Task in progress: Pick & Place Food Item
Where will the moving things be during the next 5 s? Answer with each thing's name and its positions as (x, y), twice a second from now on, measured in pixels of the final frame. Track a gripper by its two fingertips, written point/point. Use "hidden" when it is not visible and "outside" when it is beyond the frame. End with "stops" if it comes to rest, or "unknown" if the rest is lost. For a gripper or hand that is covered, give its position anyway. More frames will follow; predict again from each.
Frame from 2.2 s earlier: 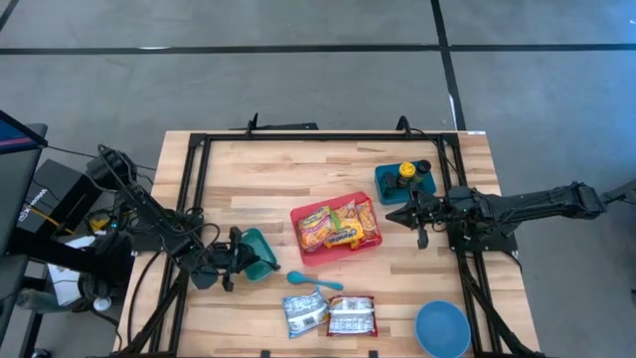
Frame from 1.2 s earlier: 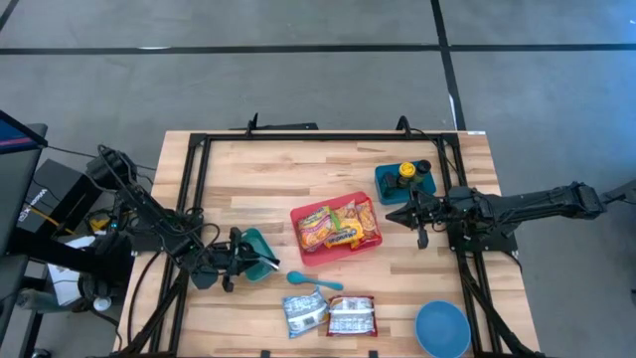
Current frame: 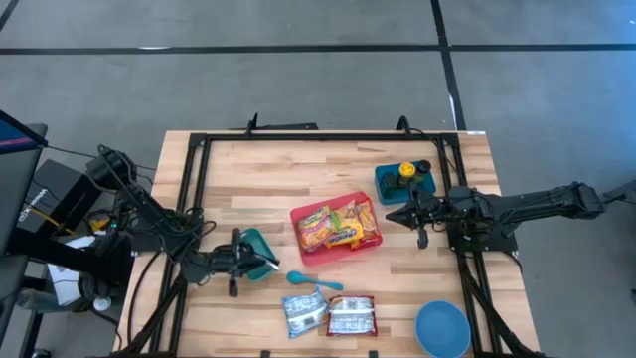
robot's left gripper: (266, 263)/(266, 263) (267, 263)/(267, 263) (270, 271)/(270, 271) (270, 271)/(270, 271) (270, 270)/(270, 270) (275, 285)/(275, 285) (281, 282)/(281, 282) (293, 314)/(293, 314) (282, 319)/(282, 319) (283, 318)/(283, 318) (286, 307)/(286, 307)

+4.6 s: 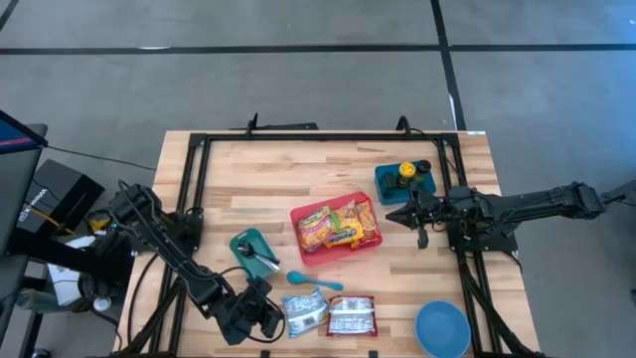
robot's left gripper: (283, 318)/(283, 318) (286, 308)/(286, 308) (281, 306)/(284, 308) (282, 299)/(289, 303) (280, 295)/(286, 299) (281, 295)/(287, 298) (282, 295)/(288, 298) (285, 296)/(290, 299) (287, 297)/(288, 298) (293, 302)/(293, 302) (294, 301)/(294, 301)

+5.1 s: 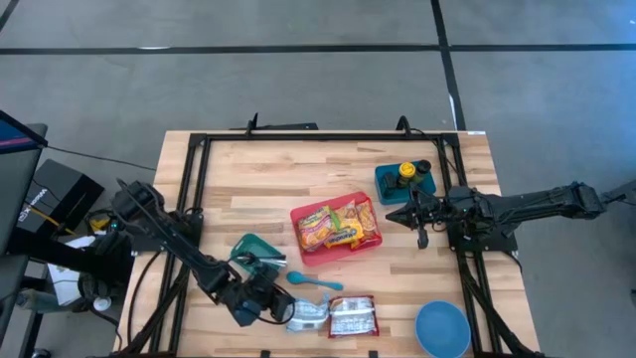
light blue snack bag: (307, 314) (303, 293) (305, 284) (308, 249) (309, 224) (307, 216) (305, 209) (306, 210) (307, 213) stops
robot's left gripper: (294, 301)/(294, 301) (293, 291)/(293, 291) (297, 282)/(297, 282) (297, 247)/(297, 247) (302, 215)/(302, 215) (301, 209)/(302, 209) (301, 208)/(301, 208) (299, 209)/(299, 209) (300, 213)/(300, 213) (307, 218)/(307, 218) (311, 222)/(311, 222)

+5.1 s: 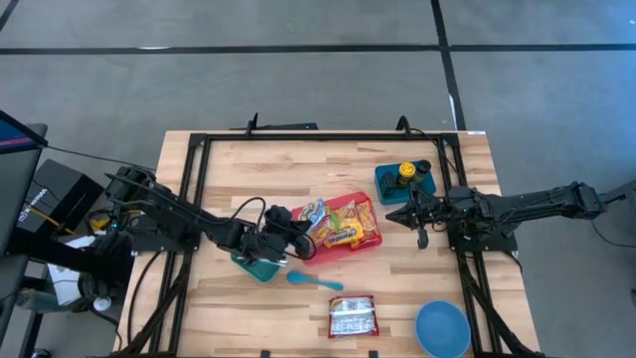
robot's left gripper: (311, 222)/(311, 223) (310, 223)/(315, 227) (312, 221)/(320, 228) (311, 218)/(318, 224) (295, 224)/(297, 226) (293, 237)/(293, 237) (301, 237)/(301, 237) (310, 244)/(310, 244) (312, 242)/(312, 242) (306, 226)/(306, 226) (304, 232)/(304, 232)

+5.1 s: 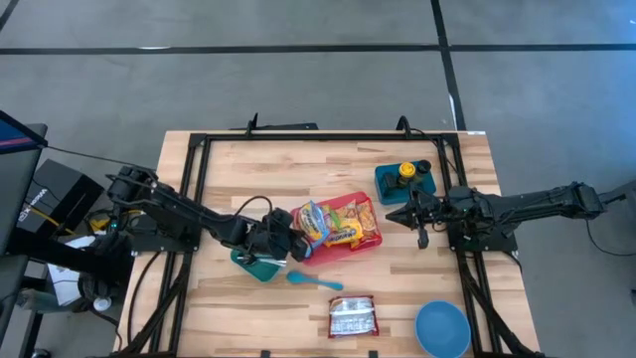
robot's left gripper: (304, 233)/(304, 233) (304, 236)/(304, 236) (305, 225)/(305, 225) (304, 231)/(304, 231) (303, 231)/(303, 231) (310, 223)/(310, 223) (311, 231)/(311, 231) (310, 227)/(310, 227) (309, 227)/(309, 227) (309, 230)/(309, 230) (311, 257)/(311, 257)

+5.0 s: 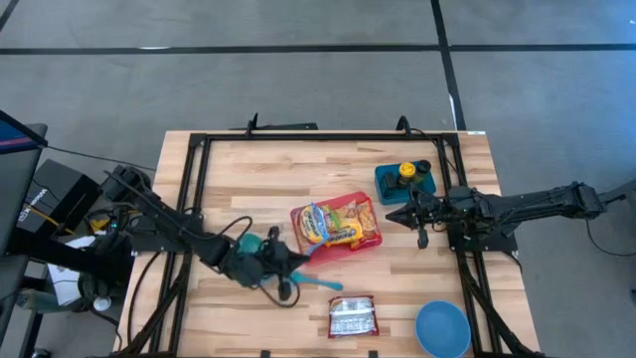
robot's left gripper: (311, 257)/(311, 257) (310, 287)/(310, 287) (314, 274)/(314, 274) (315, 271)/(315, 271) (305, 273)/(305, 273) (289, 276)/(289, 276) stops
robot's right gripper: (385, 217)/(385, 217) (385, 217)/(385, 217) (385, 217)/(385, 217) (385, 217)/(385, 217) (385, 217)/(385, 217) (385, 217)/(385, 217) (385, 217)/(385, 217) (385, 217)/(385, 217) (386, 218)/(386, 218) (388, 231)/(388, 231) (397, 248)/(397, 248)

